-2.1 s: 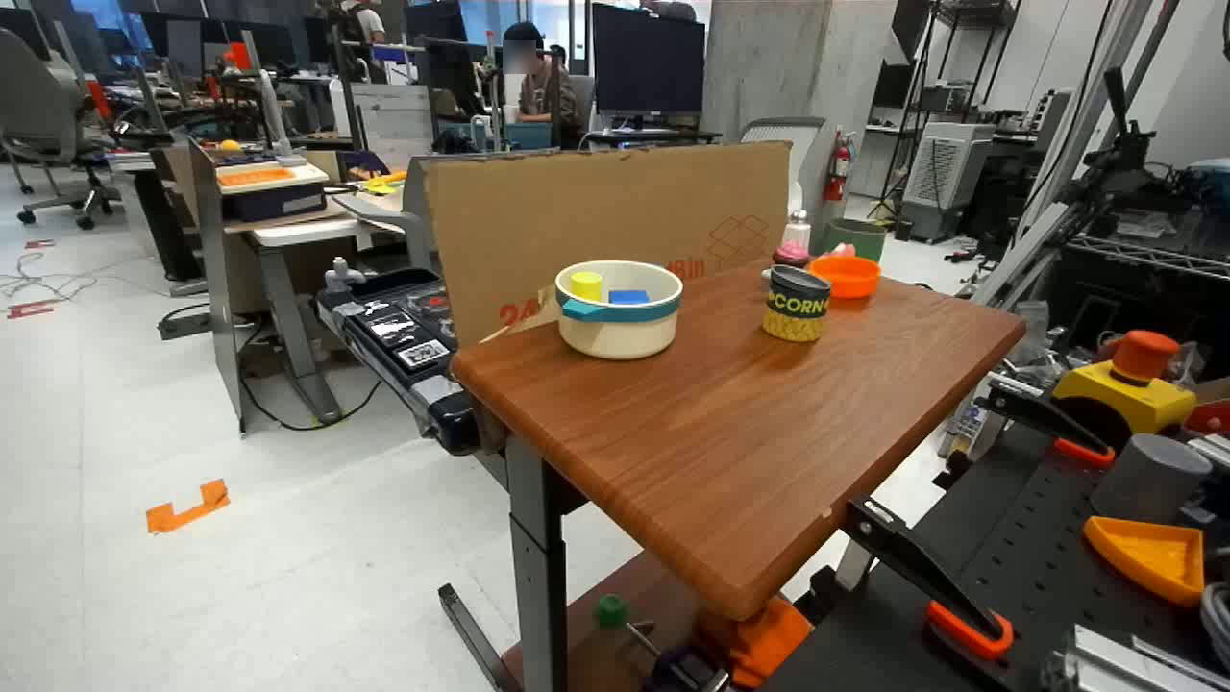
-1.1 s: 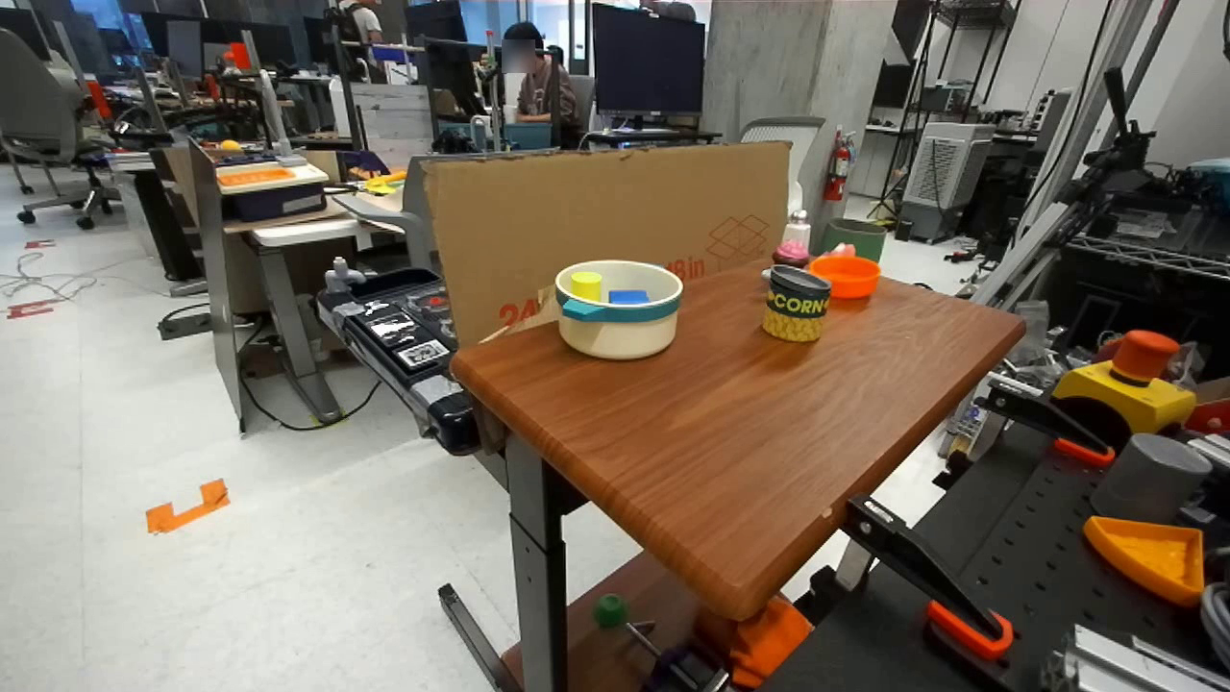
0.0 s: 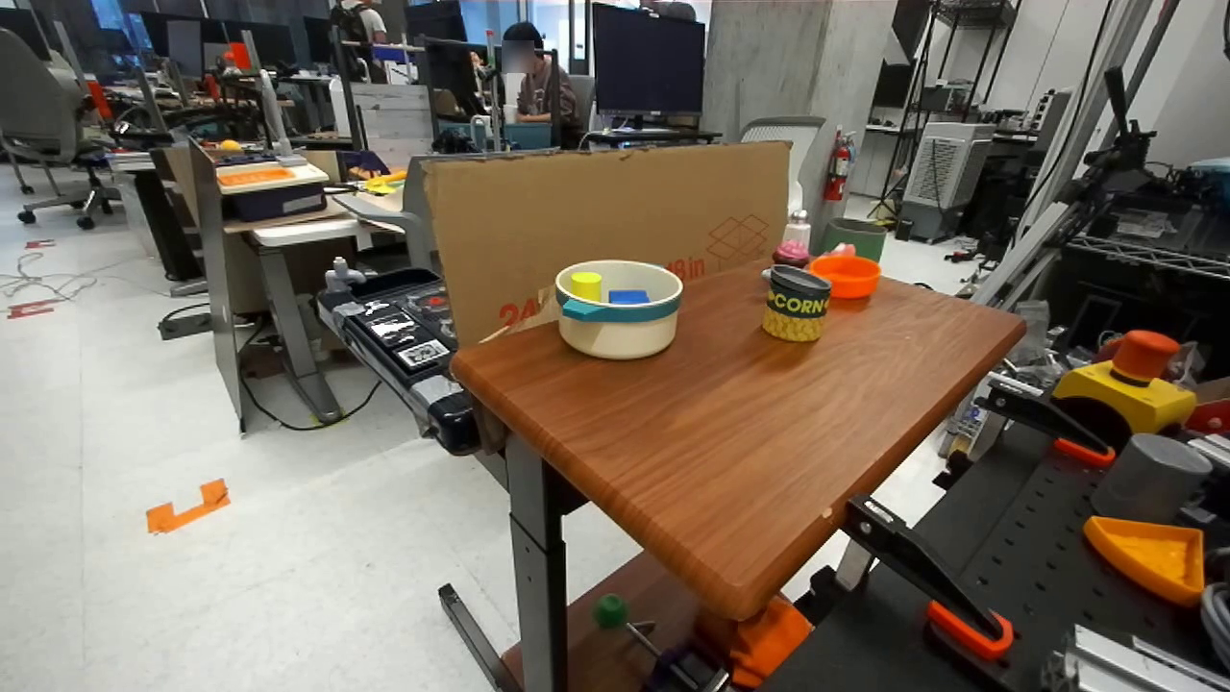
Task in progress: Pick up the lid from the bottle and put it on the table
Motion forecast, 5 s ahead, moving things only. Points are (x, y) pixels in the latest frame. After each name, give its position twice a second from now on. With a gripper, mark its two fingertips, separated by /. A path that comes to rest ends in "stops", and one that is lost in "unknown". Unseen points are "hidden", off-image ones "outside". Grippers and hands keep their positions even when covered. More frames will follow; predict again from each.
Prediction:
gripper: outside (955, 74)/(884, 92) (923, 94)/(843, 111) (891, 106)/(807, 119) (893, 159)/(812, 174) (885, 176)/(807, 192) (866, 188)/(790, 208) (882, 220)/(807, 247) (865, 214)/(791, 238) (854, 221)/(778, 239) (844, 238)/(769, 256)

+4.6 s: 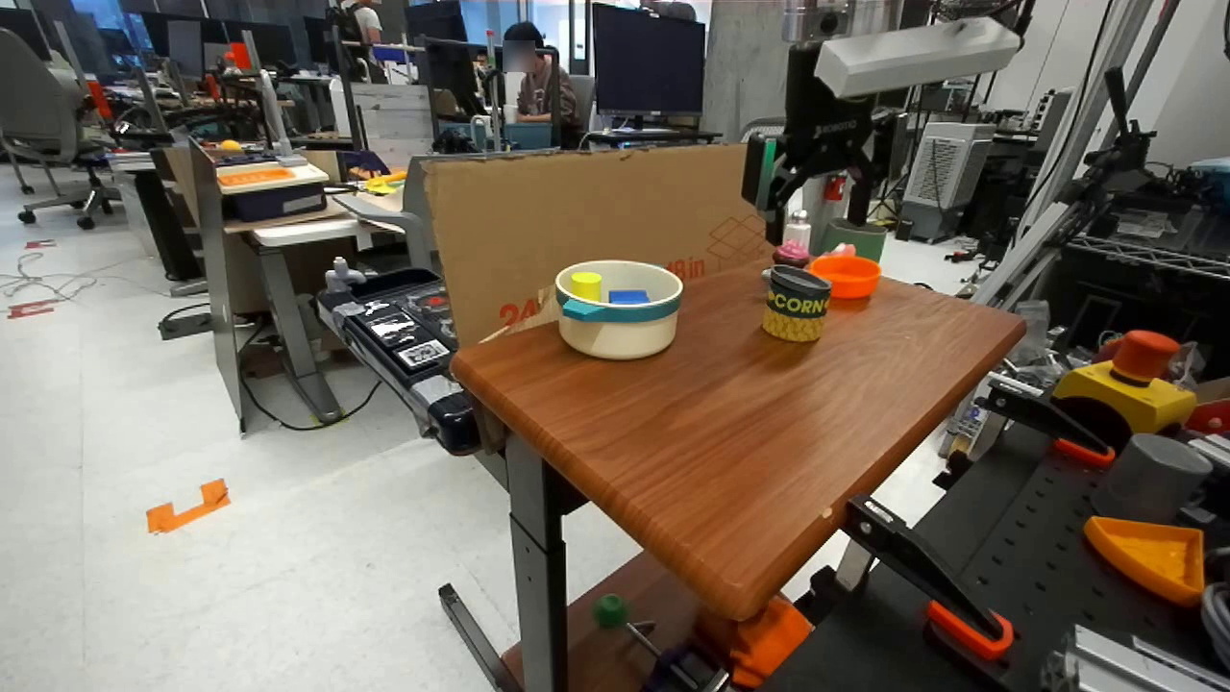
grey round lid: (799, 279) (799, 279) (799, 279) (801, 279) (805, 281) (805, 281) (806, 281) (815, 277) (824, 272) (824, 268) (820, 228)
gripper: (853, 225)/(776, 243) (843, 242)/(767, 260) (835, 251)/(756, 264) (842, 253)/(762, 266) (850, 261)/(773, 276) (842, 259)/(765, 274) (836, 257)/(760, 272) (816, 272)/(782, 279) (801, 277)/(797, 278) (800, 276)/(796, 277) (791, 233)/(787, 234)

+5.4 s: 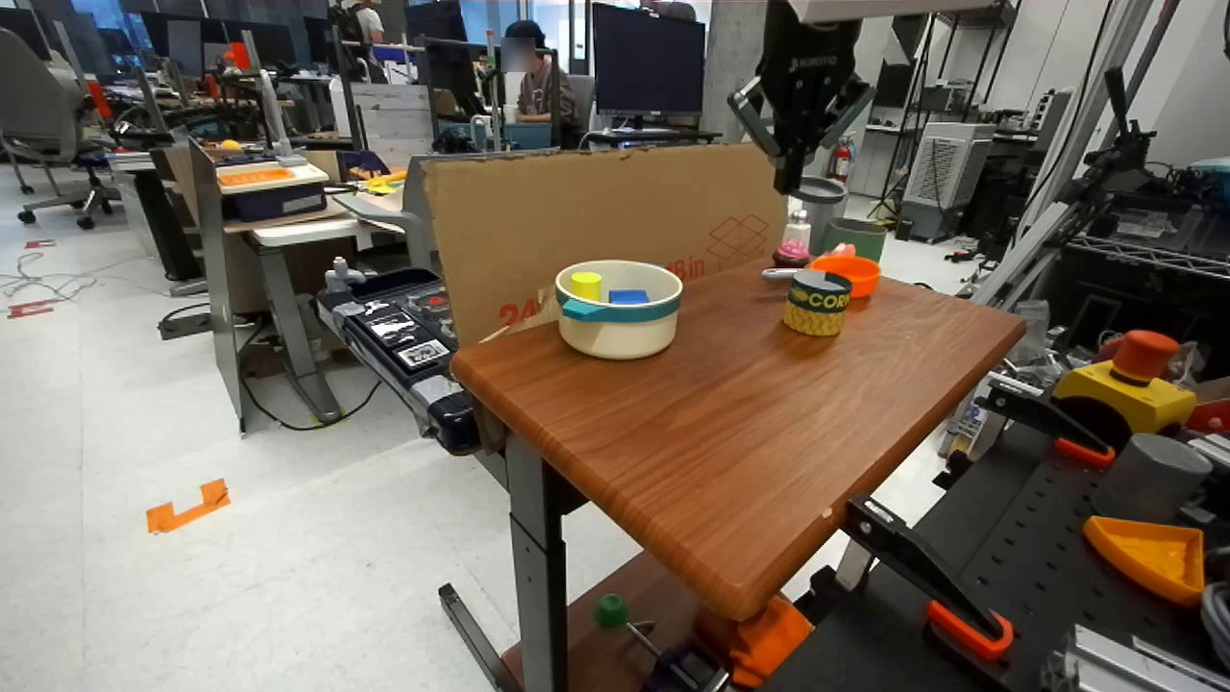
grey round lid: (817, 188) (811, 174) (814, 171) (836, 167) (877, 202) (900, 252) (908, 264) (889, 278) (888, 273) (901, 279) (923, 284)
gripper: (787, 190)/(783, 191) (780, 173)/(776, 173) (779, 173)/(775, 173) (798, 157)/(794, 157) (850, 204)/(846, 205) (874, 261)/(870, 262) (881, 271)/(877, 272) (861, 286)/(857, 288) (859, 275)/(856, 277) (875, 292)/(873, 294) (900, 298)/(897, 300)

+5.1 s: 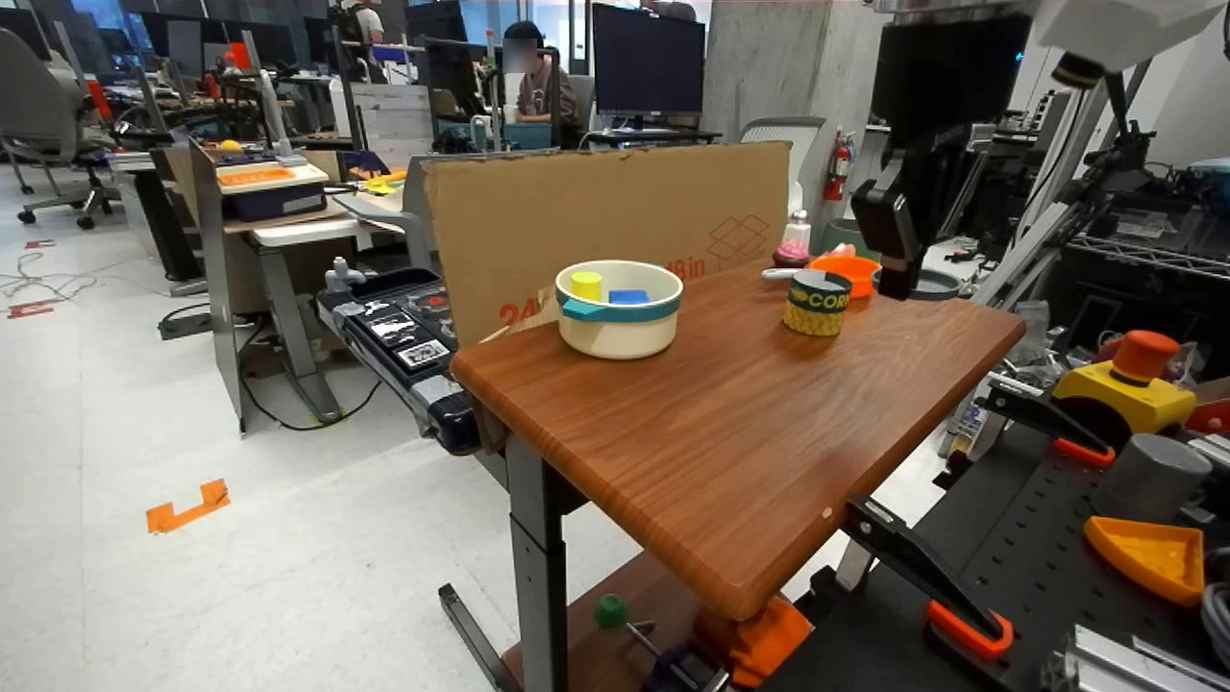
grey round lid: (926, 284) (918, 307) (909, 329) (890, 340) (878, 354) (869, 373) stops
gripper: (898, 295)/(895, 297) (892, 302)/(889, 305) (886, 345)/(884, 348) (870, 356)/(867, 359) (868, 350)/(854, 364) (880, 326)/(839, 370) (875, 283)/(828, 334) (877, 243)/(830, 291) stops

